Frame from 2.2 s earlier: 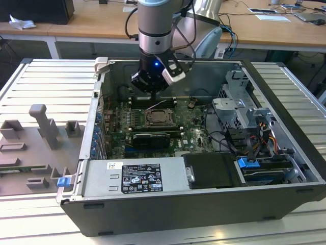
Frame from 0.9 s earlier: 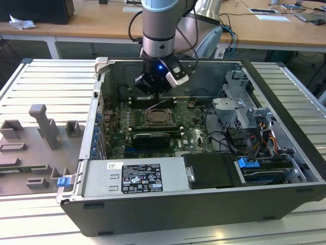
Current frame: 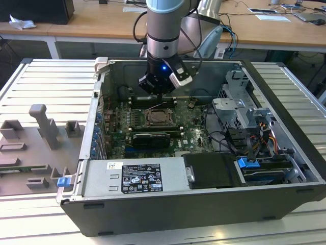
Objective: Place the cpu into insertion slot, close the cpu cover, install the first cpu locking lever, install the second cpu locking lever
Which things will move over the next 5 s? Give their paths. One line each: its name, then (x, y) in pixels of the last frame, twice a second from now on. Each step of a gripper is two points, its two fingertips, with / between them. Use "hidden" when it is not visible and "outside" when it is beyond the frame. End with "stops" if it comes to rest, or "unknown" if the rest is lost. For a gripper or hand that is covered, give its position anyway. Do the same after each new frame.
gripper: (160, 103)/(160, 103) (162, 104)/(161, 104) (163, 106)/(162, 106) (163, 107)/(163, 107) stops

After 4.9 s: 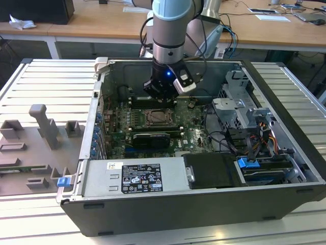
gripper: (164, 108)/(164, 108) (164, 108)/(164, 109) (165, 107)/(164, 107) (165, 109)/(165, 109) (165, 111)/(165, 111) (166, 109)/(165, 109) (166, 112)/(166, 112) (166, 115)/(166, 115) (167, 113)/(166, 113) (167, 115)/(167, 115) (168, 119)/(167, 119)

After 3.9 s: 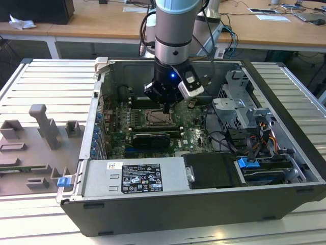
gripper: (167, 113)/(166, 113) (167, 115)/(167, 115) (167, 118)/(167, 118) (167, 121)/(167, 121) (167, 123)/(167, 123) (166, 120)/(166, 120) (162, 120)/(162, 120) (160, 120)/(160, 120) (156, 120)/(156, 120) (155, 121)/(155, 121) (154, 122)/(154, 123)

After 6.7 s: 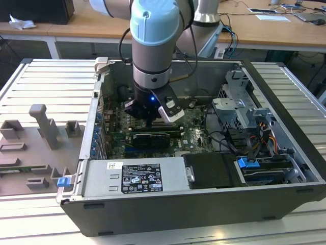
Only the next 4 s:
gripper: (150, 126)/(150, 126) (148, 126)/(148, 126) (147, 126)/(147, 126) (146, 127)/(146, 127) (146, 126)/(146, 126) (145, 126)/(145, 126) (145, 126)/(144, 126) (145, 125)/(144, 125) (144, 121)/(144, 121)

